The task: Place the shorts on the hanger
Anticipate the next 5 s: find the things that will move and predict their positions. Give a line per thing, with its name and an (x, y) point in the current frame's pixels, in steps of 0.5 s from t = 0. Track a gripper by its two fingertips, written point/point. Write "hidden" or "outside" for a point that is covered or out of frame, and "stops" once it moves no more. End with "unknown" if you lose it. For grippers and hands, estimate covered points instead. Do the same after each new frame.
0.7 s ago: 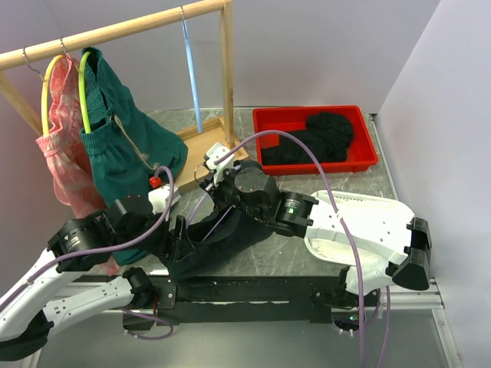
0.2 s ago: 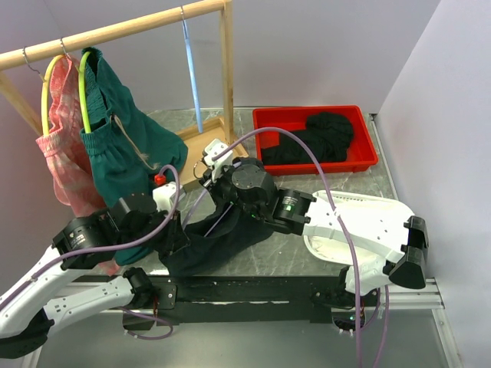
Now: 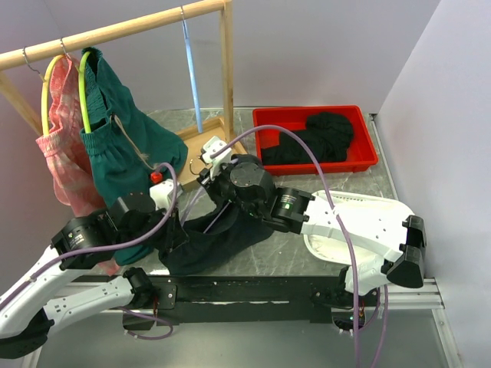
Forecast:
dark navy shorts: (215, 222) (206, 208) (197, 194) (188, 171) (182, 151) (171, 140) (164, 135) (164, 127) (165, 122) (167, 126) (168, 130)
lavender hanger: (202, 196) (182, 178) (164, 158) (164, 119) (158, 93) (145, 78) (139, 67) (137, 61) (140, 58) (142, 63) (143, 68)
robot's left gripper: (185, 236)/(188, 237) (174, 229)/(177, 230) (157, 205)/(161, 205) (165, 163)/(169, 163) (156, 142)/(160, 142) (140, 131)/(145, 131) (133, 118)/(138, 118) (138, 104)/(143, 103) (139, 103)/(143, 102) (143, 108)/(147, 107) (128, 111)/(161, 103)
robot's right gripper: (197, 179)/(200, 175) (199, 162)/(220, 148) (192, 119)/(218, 109) (197, 133)/(222, 124) (217, 137)/(242, 128) (218, 151)/(242, 141) (218, 151)/(241, 142) (219, 152)/(242, 143) (219, 155)/(242, 145) stops

